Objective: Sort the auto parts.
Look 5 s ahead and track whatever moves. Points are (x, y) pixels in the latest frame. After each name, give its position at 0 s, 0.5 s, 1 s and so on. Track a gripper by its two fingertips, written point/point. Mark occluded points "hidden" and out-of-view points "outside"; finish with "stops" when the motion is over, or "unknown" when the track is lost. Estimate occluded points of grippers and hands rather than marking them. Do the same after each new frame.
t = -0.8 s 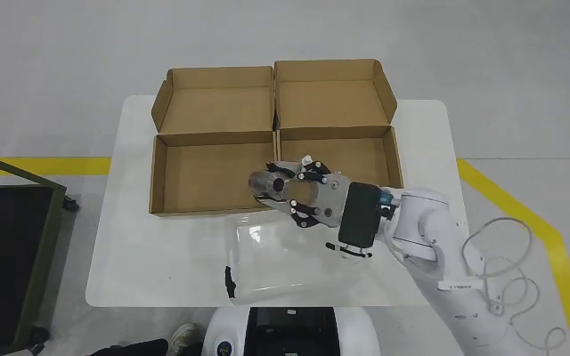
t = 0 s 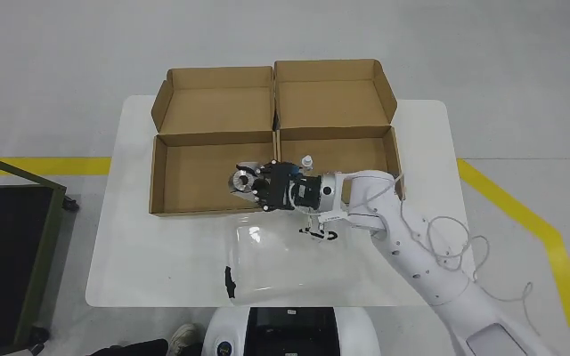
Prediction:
silver metal cylindrical sleeve: (241, 181) (238, 174) (239, 171) (244, 170) stops
robot's right gripper: (233, 188)/(237, 166) (229, 181)/(233, 162) (228, 176)/(233, 160) (235, 170)/(239, 155) (239, 168)/(244, 153) (237, 169)/(243, 148) (224, 164)/(230, 135) (247, 173)/(260, 127) (301, 184)/(335, 117) (366, 183)/(418, 133) (399, 194)/(458, 152)

